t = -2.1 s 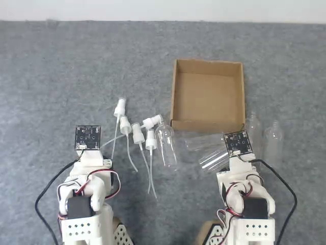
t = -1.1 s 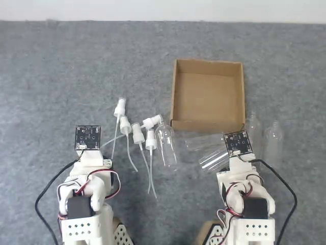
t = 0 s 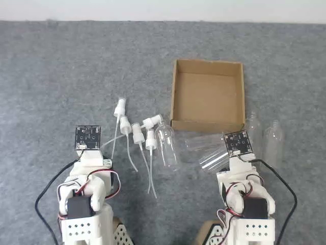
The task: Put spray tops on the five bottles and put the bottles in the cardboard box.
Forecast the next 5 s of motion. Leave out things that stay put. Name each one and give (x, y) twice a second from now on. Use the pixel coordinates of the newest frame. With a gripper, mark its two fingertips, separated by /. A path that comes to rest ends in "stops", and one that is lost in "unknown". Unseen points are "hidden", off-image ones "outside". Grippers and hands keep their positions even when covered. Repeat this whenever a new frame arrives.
left gripper: (94, 161)/(100, 161) (94, 161)/(100, 161) (94, 161)/(100, 161) (94, 161)/(100, 161) (94, 161)/(100, 161) (94, 161)/(100, 161) (96, 160)/(103, 160) (107, 154)/(117, 156) (111, 151)/(122, 153) stops
right gripper: (227, 165)/(233, 164) (227, 165)/(233, 164) (227, 165)/(233, 164) (227, 165)/(233, 164) (227, 165)/(233, 164) (227, 165)/(233, 164) (227, 164)/(234, 163) (232, 155)/(242, 154) (256, 134)/(269, 134) (264, 142)/(279, 140) (273, 151)/(289, 147)

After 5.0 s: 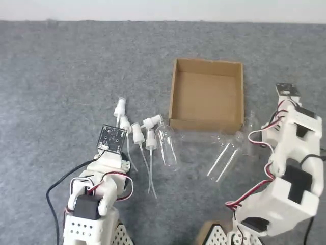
white spray top: (118, 117) (118, 117) (118, 117) (118, 117) (118, 119) (109, 116) hidden hidden (105, 154) stops
white spray top: (127, 134) (127, 134) (127, 134) (127, 134) (127, 134) (135, 125) (136, 128) stops
white spray top: (141, 145) (141, 145) (141, 145) (141, 145) (141, 145) (144, 145) (135, 149) stops
left gripper: (111, 151)/(122, 153) (87, 128)/(101, 133) (84, 110)/(102, 115) (104, 100)/(121, 103) (115, 106)/(124, 107) (106, 103)/(116, 105) (95, 118)/(106, 120) (98, 133)/(108, 135) (103, 138)/(113, 140) stops
right gripper: (273, 151)/(289, 147) (279, 158)/(299, 153) (283, 163)/(303, 158) (287, 167)/(308, 162) (288, 172)/(310, 167) (288, 172)/(310, 167) (288, 172)/(309, 168) (287, 174)/(307, 170) (285, 175)/(305, 172) (286, 175)/(305, 171) (290, 164)/(309, 161)

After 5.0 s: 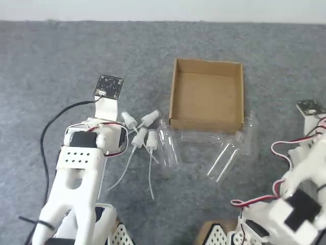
white spray top: (106, 155) (106, 155) (96, 127) (87, 100) (75, 101) (108, 83) (114, 82) (121, 93) (127, 105) (133, 114) (136, 121)
clear plastic bottle: hidden hidden hidden hidden hidden (144, 149) (144, 149) (146, 148) (148, 147) (150, 146) (151, 146)
left gripper: (103, 139)/(114, 141) (103, 139)/(114, 141) (93, 103)/(106, 105) (82, 67)/(98, 70) (62, 67)/(80, 67) (95, 51)/(111, 50) (102, 48)/(117, 48) (110, 62)/(124, 63) (118, 75)/(132, 77) (121, 84)/(135, 86) (118, 84)/(134, 87)
right gripper: (290, 164)/(309, 161) (280, 170)/(299, 165) (220, 152)/(237, 142) (160, 134)/(176, 119) (129, 152)/(145, 135) (130, 152)/(147, 132) (130, 152)/(147, 132) (128, 149)/(144, 128) (126, 146)/(142, 124) (126, 144)/(141, 122) (128, 142)/(143, 122)

